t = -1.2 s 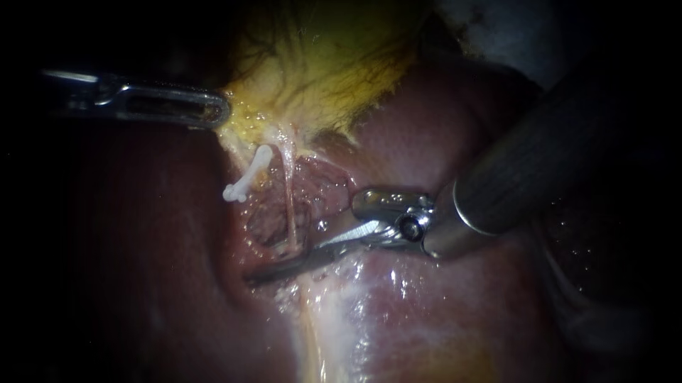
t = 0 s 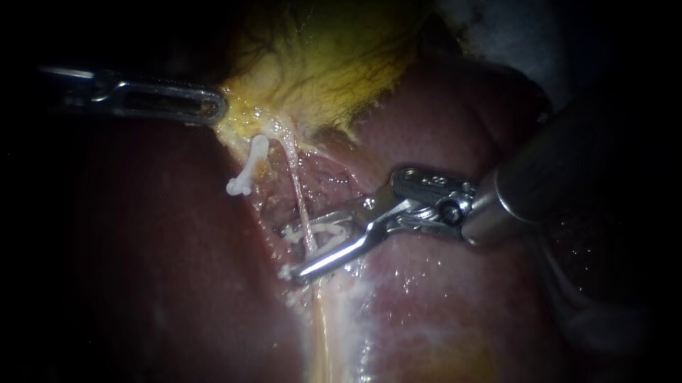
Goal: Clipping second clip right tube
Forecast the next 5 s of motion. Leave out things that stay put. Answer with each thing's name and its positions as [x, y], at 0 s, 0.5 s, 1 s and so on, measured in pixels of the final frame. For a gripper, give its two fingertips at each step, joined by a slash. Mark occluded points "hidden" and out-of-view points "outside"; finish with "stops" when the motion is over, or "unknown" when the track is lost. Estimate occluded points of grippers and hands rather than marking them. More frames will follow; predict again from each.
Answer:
white surgical clip: [318, 238] [323, 236] [333, 230] [341, 219] [350, 216] [357, 216] [347, 224] [323, 237] [304, 239] [298, 244] [292, 249]
right gripper: [282, 231]/[294, 280] [288, 229]/[300, 277] [299, 224]/[312, 271] [309, 213]/[321, 257] [317, 208]/[332, 253] [323, 207]/[342, 254] [314, 217]/[331, 264] [291, 227]/[306, 277] [270, 227]/[286, 277] [264, 235]/[280, 280] [258, 242]/[273, 282]

